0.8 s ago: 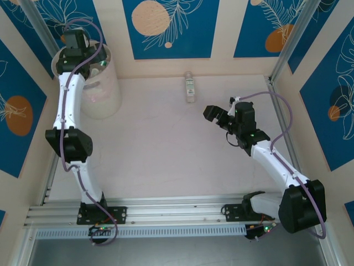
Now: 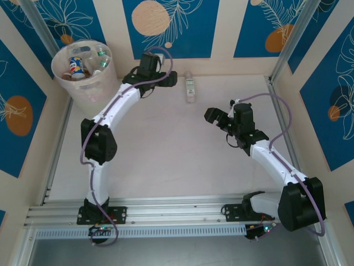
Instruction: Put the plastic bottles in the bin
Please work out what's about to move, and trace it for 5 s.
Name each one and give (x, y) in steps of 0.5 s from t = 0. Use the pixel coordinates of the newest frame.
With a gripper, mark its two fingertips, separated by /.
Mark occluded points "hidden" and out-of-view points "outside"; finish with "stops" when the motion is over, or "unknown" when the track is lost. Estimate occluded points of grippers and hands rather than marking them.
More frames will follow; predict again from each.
clear bottle with white label: (190, 87) (190, 87) (190, 87) (190, 87) (190, 96) (184, 109) (177, 113) (177, 114) hidden hidden hidden
robot's left gripper: (154, 76)/(173, 77) (171, 94)/(189, 94) (145, 103)/(162, 99) (152, 100)/(167, 96) (163, 104)/(175, 98) (171, 100)/(179, 94) (172, 96)/(176, 92) (169, 91)/(173, 89) (161, 80)/(166, 80) (118, 52)/(128, 53) (69, 25)/(81, 24)
robot's right gripper: (208, 112)/(223, 119) (207, 112)/(223, 119) (185, 96)/(201, 99) (187, 100)/(197, 101) (189, 114)/(199, 114) (183, 127)/(191, 126) (177, 130)/(184, 128) (177, 130)/(189, 126) (203, 112)/(221, 110) (212, 109)/(230, 111) (214, 110)/(232, 113)

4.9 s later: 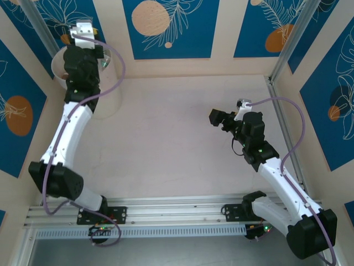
robot's left gripper: (77, 29)/(89, 29) (60, 36)/(71, 36) (70, 47)/(79, 46) (70, 52)/(80, 51) (74, 55)/(84, 54) (81, 57)/(103, 54) (90, 50)/(110, 47) (92, 84)/(111, 80) (84, 141)/(104, 133) (103, 132)/(122, 132) (101, 129)/(120, 128)
robot's right gripper: (214, 110)/(232, 112) (215, 110)/(232, 114) (214, 112)/(231, 117) (212, 115)/(229, 120) (211, 116)/(228, 122) (211, 117)/(227, 122) (211, 116)/(228, 122) (224, 114)/(242, 120) (237, 121)/(256, 127) (232, 122)/(250, 124) (228, 124)/(246, 126)

